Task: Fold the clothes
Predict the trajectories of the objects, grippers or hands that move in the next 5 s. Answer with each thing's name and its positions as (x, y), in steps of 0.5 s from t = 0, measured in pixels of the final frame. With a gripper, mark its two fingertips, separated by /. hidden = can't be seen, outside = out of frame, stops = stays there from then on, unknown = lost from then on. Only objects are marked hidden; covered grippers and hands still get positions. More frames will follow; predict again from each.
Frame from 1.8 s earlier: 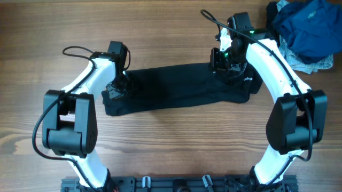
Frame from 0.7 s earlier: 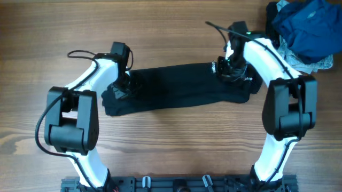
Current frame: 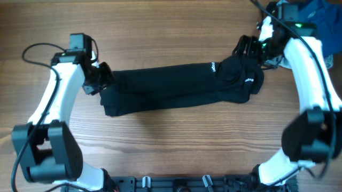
black garment with white logos: (181, 87) (181, 87) (181, 87) (189, 86) (165, 87) stops
robot's left gripper: (102, 88)/(114, 81) (90, 106)/(107, 90) (100, 101)/(114, 86) (133, 101)/(137, 96) (102, 96)/(103, 95) (89, 90)/(90, 90) (119, 90)/(120, 90) (119, 91)/(142, 88) (121, 96)/(128, 94) (127, 91)/(136, 88) (131, 74)/(139, 72)
robot's right gripper: (235, 52)/(258, 60) (234, 54)/(259, 60) (233, 54)/(258, 61) (233, 53)/(258, 59) (233, 55)/(258, 61) (222, 58)/(247, 61) stops

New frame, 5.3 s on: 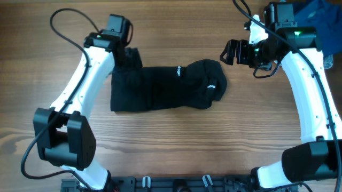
black garment with white logos: (167, 87) (167, 87) (167, 87) (167, 87) (166, 87) (163, 87) (162, 87) (160, 87) (185, 83) (203, 81) (205, 81)
robot's left gripper: (109, 70)/(134, 64) (100, 90)/(122, 79) (113, 91)/(133, 82) (115, 90)/(134, 82) (115, 90)/(135, 82) (116, 90)/(135, 81) (115, 90)/(135, 81) (105, 83)/(127, 75) stops
robot's right gripper: (222, 58)/(247, 62) (219, 62)/(243, 66) (217, 65)/(241, 69) (213, 75)/(235, 79) (206, 81)/(225, 85) (190, 84)/(204, 88) (197, 82)/(211, 88) (199, 90)/(199, 90) (233, 87)/(234, 88) (241, 73)/(241, 73) (245, 70)/(268, 75)

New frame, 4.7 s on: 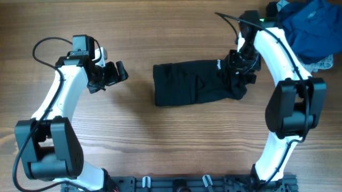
black garment with white logos: (202, 82) (207, 80) (205, 79) (198, 79) (198, 80) (211, 81) (211, 81) (212, 81) (207, 82) (196, 84) (192, 83)
robot's right gripper: (234, 73)/(241, 74) (251, 67)/(275, 74) (241, 71)/(258, 76) (235, 77)/(240, 81) (237, 78)/(237, 79) (251, 74)/(263, 83) (243, 70)/(257, 77) (251, 78)/(251, 78) (229, 74)/(229, 74) (215, 69)/(215, 69) (169, 77)/(189, 74)

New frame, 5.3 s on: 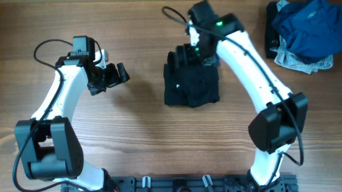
black garment with white logos: (191, 82) (191, 82) (189, 85) (186, 86) stops
robot's right gripper: (177, 66)/(201, 64) (181, 93)/(200, 88) (174, 98)/(174, 98) (187, 66)/(189, 66) (167, 100)/(168, 101) (169, 70)/(176, 72) (174, 65)/(183, 67) (171, 100)/(175, 103) (206, 64)/(222, 71) (209, 84)/(226, 89) (198, 87)/(210, 90)

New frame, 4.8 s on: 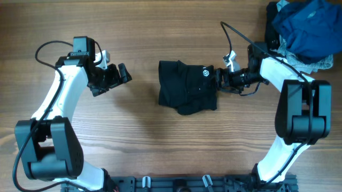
black garment with white logos: (188, 86) (181, 88) (199, 54) (265, 16) (316, 18) (317, 26) stops
robot's left gripper: (109, 88)/(130, 78) (109, 88)/(130, 78) (109, 88)/(130, 79) (109, 89)/(130, 79) (109, 90)/(130, 80) (109, 92)/(130, 81) (109, 92)/(130, 81) (109, 95)/(130, 84) stops
robot's right gripper: (205, 85)/(218, 89) (194, 90)/(199, 92) (212, 54)/(213, 54) (281, 1)/(282, 1) outside outside outside (314, 5)/(314, 5) (301, 8)/(301, 8) outside (322, 11)/(324, 15)

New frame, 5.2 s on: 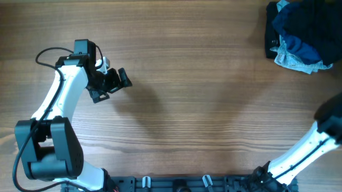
robot's left gripper: (109, 96)/(130, 85) (109, 97)/(131, 85) (109, 97)/(131, 85) (109, 97)/(131, 85) (109, 97)/(131, 85) (109, 97)/(131, 85) (110, 97)/(131, 85) (110, 97)/(131, 85) (110, 97)/(131, 85) (110, 95)/(131, 84) (115, 89)/(141, 89)
robot's right gripper: outside outside outside (285, 20)/(308, 29) (252, 36)/(273, 48) (258, 45)/(286, 52) (239, 96)/(266, 90) (235, 101)/(265, 92) (245, 98)/(274, 97) stops

